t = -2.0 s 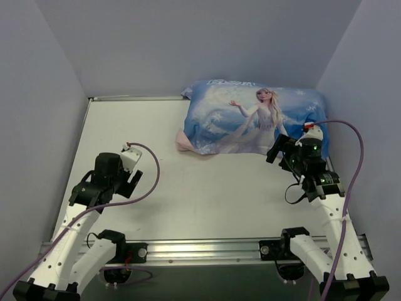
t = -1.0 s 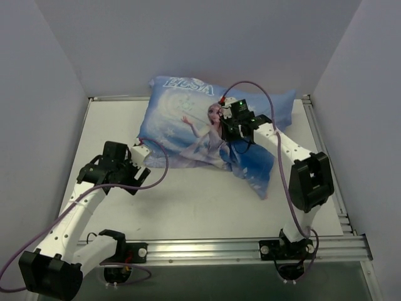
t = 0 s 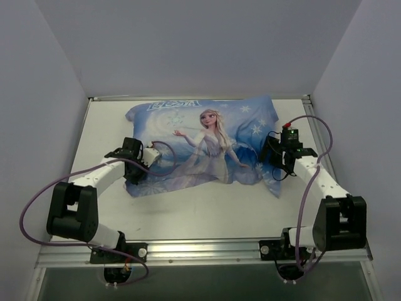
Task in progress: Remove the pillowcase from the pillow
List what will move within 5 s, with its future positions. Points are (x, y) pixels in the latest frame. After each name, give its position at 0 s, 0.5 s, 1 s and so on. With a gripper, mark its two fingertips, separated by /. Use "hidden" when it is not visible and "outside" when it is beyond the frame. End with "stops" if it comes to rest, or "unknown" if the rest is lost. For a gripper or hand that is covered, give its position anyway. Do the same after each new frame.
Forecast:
blue and pink printed pillowcase: (204, 143) (184, 150) (157, 174) (149, 146) (160, 158) (158, 159) (153, 159) (152, 159) (150, 159) (146, 161) (144, 167)
white pillow: (204, 142) (185, 150) (157, 176) (149, 146) (160, 158) (158, 159) (153, 159) (152, 159) (151, 159) (148, 158) (143, 162)
left gripper: (137, 178)/(140, 180) (95, 145)/(98, 147) (60, 127)/(66, 129) (130, 107)/(145, 110) (189, 118)/(204, 129) (179, 131)/(182, 133) (171, 132)/(174, 134) (170, 132)/(173, 134) (163, 132)/(166, 134) (150, 131)/(156, 135) (167, 115)/(182, 125)
right gripper: (261, 159)/(273, 166) (250, 144)/(253, 146) (243, 133)/(248, 138) (240, 139)/(255, 146) (222, 130)/(237, 134) (214, 121)/(226, 125) (200, 120)/(212, 124) (199, 122)/(208, 124) (207, 123)/(210, 125) (221, 135)/(223, 136) (213, 162)/(215, 165)

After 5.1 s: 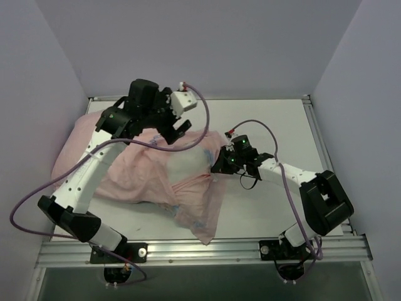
blue and pink printed pillowcase: (143, 168) (143, 168) (143, 168) (141, 177) (138, 180) (135, 182) (135, 185) (132, 186) (129, 182) (127, 182) (124, 186)
white pillow: (142, 163) (141, 164) (140, 165) (138, 175) (136, 178) (133, 178) (133, 181) (132, 181) (132, 173) (133, 171) (133, 175)
left gripper: (171, 110)/(189, 122) (184, 133)/(196, 143) (184, 153)/(190, 158) (184, 160)/(188, 164) (181, 154)/(184, 158) (171, 129)/(175, 132) (177, 129)/(181, 132) (178, 127)/(181, 129) (163, 116)/(167, 118) (161, 117)/(165, 119) (166, 124)/(170, 126)
right gripper: (211, 169)/(213, 172) (216, 158)/(218, 160) (221, 144)/(223, 146) (209, 136)/(211, 138) (197, 128)/(199, 130) (208, 131)/(217, 135) (200, 140)/(213, 145) (198, 154)/(206, 157) (208, 167)/(210, 170) (204, 158)/(212, 165) (189, 147)/(202, 158)

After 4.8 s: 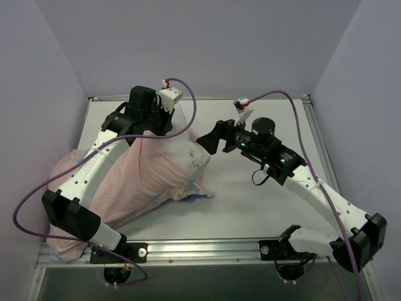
blue and pink printed pillowcase: (125, 186) (123, 187) (120, 187) (129, 177) (139, 165) (140, 165) (142, 165) (142, 163) (139, 151) (123, 148) (115, 147)
white pillow: (134, 174) (130, 176) (127, 177) (147, 165) (170, 151) (173, 153) (177, 156) (175, 158) (166, 146) (147, 144) (138, 145)
left gripper: (167, 124)/(170, 125) (166, 126)/(170, 128) (155, 110)/(174, 117) (127, 138)/(139, 144) (103, 170)/(107, 172) (93, 166)/(103, 168) (84, 161)/(101, 163) (97, 161)/(114, 165) (95, 145)/(111, 148) (118, 146)/(133, 154) (140, 149)/(153, 157)
right gripper: (197, 141)/(212, 153) (173, 159)/(184, 166) (169, 157)/(172, 161) (194, 147)/(198, 151) (222, 139)/(226, 142) (227, 145)/(230, 148) (229, 152)/(232, 155) (199, 160)/(213, 159) (188, 149)/(195, 150) (173, 141)/(178, 144) (164, 139)/(170, 142)

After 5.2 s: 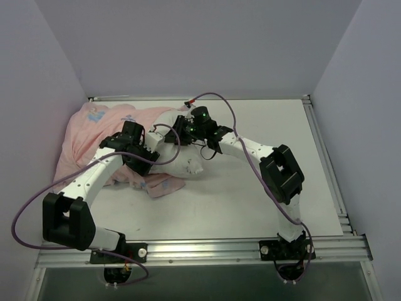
blue and pink printed pillowcase: (115, 147) (115, 147) (115, 143) (121, 136) (122, 137) (120, 142) (120, 145) (120, 149) (131, 155) (146, 157) (161, 155)
white pillow: (137, 145) (138, 144) (141, 143) (152, 145) (152, 155) (150, 161) (151, 166) (153, 170) (172, 169) (193, 163) (210, 161)
left gripper: (147, 149)/(158, 154) (137, 145)/(154, 156) (129, 159)/(137, 164) (109, 162)/(113, 164) (105, 163)/(108, 165) (116, 155)/(119, 157) (130, 141)/(133, 143) (144, 128)/(147, 129) (143, 121)/(146, 122) (143, 121)/(148, 123) (119, 118)/(132, 123)
right gripper: (164, 139)/(170, 142) (165, 138)/(171, 141) (173, 140)/(178, 143) (211, 145)/(214, 147) (218, 131)/(230, 133) (203, 131)/(218, 134) (190, 145)/(200, 147) (177, 158)/(182, 161) (205, 154)/(209, 157) (234, 143)/(237, 146) (250, 139)/(253, 141)

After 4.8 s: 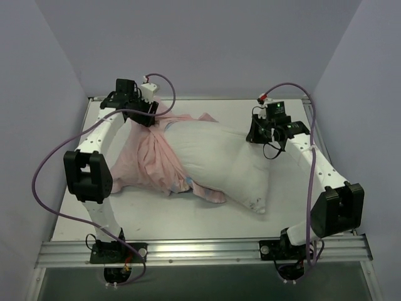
blue and pink printed pillowcase: (153, 155) (173, 156) (174, 155) (176, 152) (178, 141) (181, 127) (182, 113) (133, 136) (82, 161) (103, 161) (120, 158)
white pillow: (204, 160) (218, 162) (219, 161) (220, 158) (228, 151) (237, 143) (249, 134) (253, 138) (255, 144) stops
left gripper: (145, 122)/(152, 124) (81, 113)/(103, 122) (115, 162)/(129, 171) (122, 173)/(126, 176) (109, 137)/(112, 140) (91, 91)/(94, 94) (73, 48)/(76, 51) (85, 52)/(88, 55) (99, 57)/(102, 60) (109, 112)/(121, 118) (114, 147)/(133, 156)
right gripper: (246, 139)/(250, 142) (254, 138)/(258, 140) (254, 138)/(258, 140) (253, 129)/(266, 130) (253, 125)/(265, 127) (253, 130)/(260, 132) (258, 133)/(261, 135) (265, 134)/(268, 137) (271, 136)/(274, 138) (261, 139)/(271, 143) (254, 142)/(269, 146)

